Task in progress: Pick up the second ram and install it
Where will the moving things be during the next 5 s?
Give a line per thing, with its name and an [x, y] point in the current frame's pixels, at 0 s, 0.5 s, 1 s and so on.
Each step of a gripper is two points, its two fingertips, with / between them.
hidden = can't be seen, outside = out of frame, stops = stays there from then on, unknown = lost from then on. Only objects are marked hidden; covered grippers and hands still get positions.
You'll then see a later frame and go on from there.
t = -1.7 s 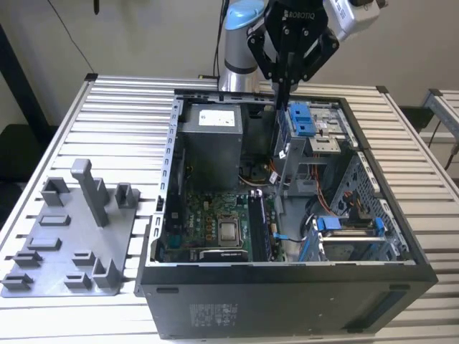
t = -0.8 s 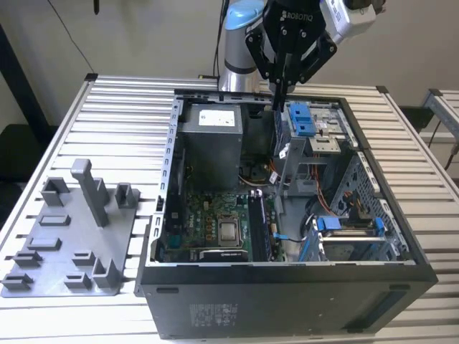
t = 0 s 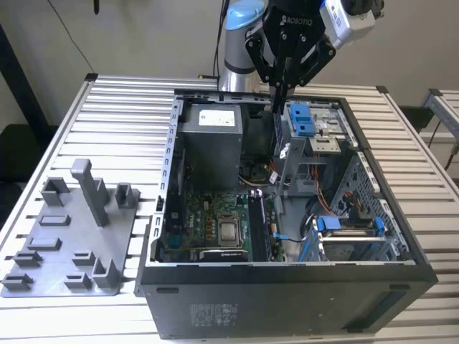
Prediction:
RAM stick: [278, 127] [277, 129] [277, 130] [277, 132] [277, 135] [277, 137] [277, 139] [276, 143] [276, 147] [275, 151] [275, 154]
gripper: [285, 126]/[282, 125] [284, 127]/[281, 127] [284, 127]/[282, 127] [284, 129]/[281, 129] [284, 132]/[282, 132] [284, 135]/[281, 135] [284, 136]/[281, 136] [283, 138]/[281, 139] [283, 143]/[280, 143] [283, 147]/[280, 147] [282, 150]/[280, 150]

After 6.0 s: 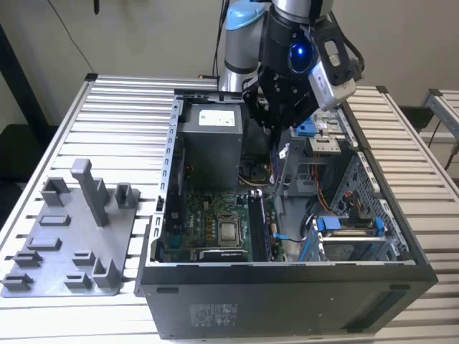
RAM stick: [274, 162] [274, 165] [273, 167] [273, 170] [273, 172] [272, 174] [272, 176] [271, 178] [271, 181] [270, 185] [270, 188]
gripper: [281, 157]/[279, 157] [281, 160]/[278, 160] [280, 162]/[278, 163] [280, 165]/[278, 165] [280, 166]/[277, 166] [280, 168]/[277, 168] [279, 169]/[277, 169] [279, 170]/[277, 170] [279, 172]/[276, 172] [278, 174]/[276, 174] [278, 177]/[276, 177]

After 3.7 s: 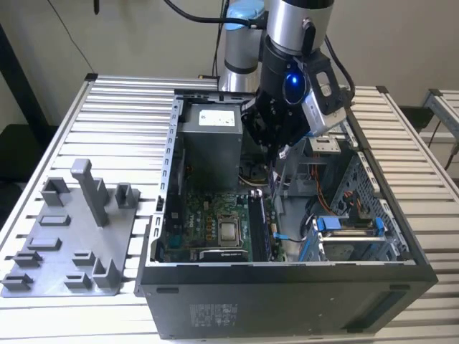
RAM stick: [271, 179] [271, 183] [270, 186] [270, 189] [270, 193] [269, 196] [269, 199] [269, 202] [268, 205] [267, 209] [266, 212]
gripper: [279, 171]/[277, 171] [279, 173]/[276, 173] [278, 175]/[276, 175] [278, 178]/[276, 178] [279, 184]/[277, 184] [280, 189]/[278, 189] [280, 190]/[277, 190] [279, 191]/[277, 191] [279, 195]/[277, 195] [279, 198]/[276, 198] [278, 201]/[276, 201]

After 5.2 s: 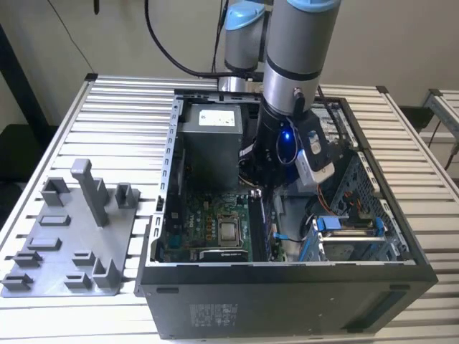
RAM stick: [266, 214] [265, 217] [264, 220] [262, 224] [261, 226] [261, 228] [260, 229] [260, 231] stops
gripper: [277, 202]/[275, 202] [275, 205]/[273, 205] [273, 208]/[271, 208] [271, 211]/[269, 211] [270, 213]/[268, 214] [269, 216]/[267, 216] [268, 217]/[266, 217] [268, 218]/[265, 218] stops

